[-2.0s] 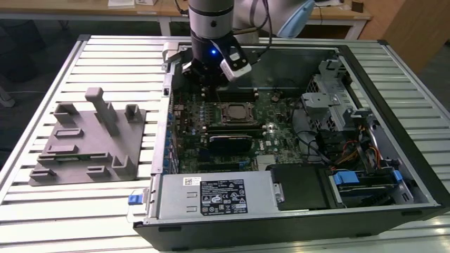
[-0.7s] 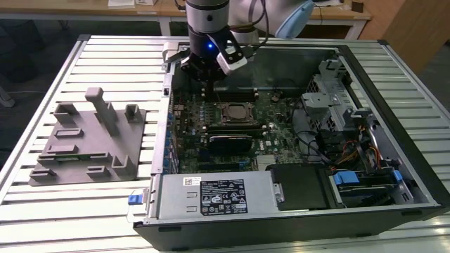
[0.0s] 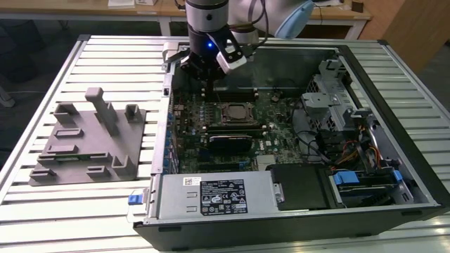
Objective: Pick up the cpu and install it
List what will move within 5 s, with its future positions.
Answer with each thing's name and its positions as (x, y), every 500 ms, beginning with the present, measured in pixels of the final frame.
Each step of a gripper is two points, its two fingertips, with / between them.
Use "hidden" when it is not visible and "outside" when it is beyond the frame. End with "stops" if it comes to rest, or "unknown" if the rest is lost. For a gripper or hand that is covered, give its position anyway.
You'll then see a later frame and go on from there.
thin metal CPU socket lever: (219, 98) (219, 97) (220, 96) (227, 97) (233, 98) stops
gripper: (210, 93)/(210, 93) (211, 92)/(211, 92) (216, 92)/(216, 92) (225, 92)/(225, 92) (228, 91)/(228, 91) (229, 92)/(228, 92) (231, 94)/(231, 94) (232, 94)/(232, 94) stops

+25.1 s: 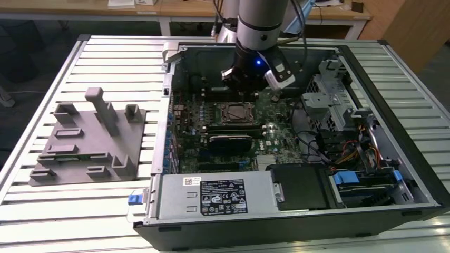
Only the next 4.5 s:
gripper: (245, 103)/(244, 103) (245, 107)/(245, 107) (245, 111)/(245, 111) (244, 113)/(243, 113) (243, 116)/(243, 116) (239, 117)/(238, 117) (235, 118)/(235, 118) (234, 121)/(234, 121) stops

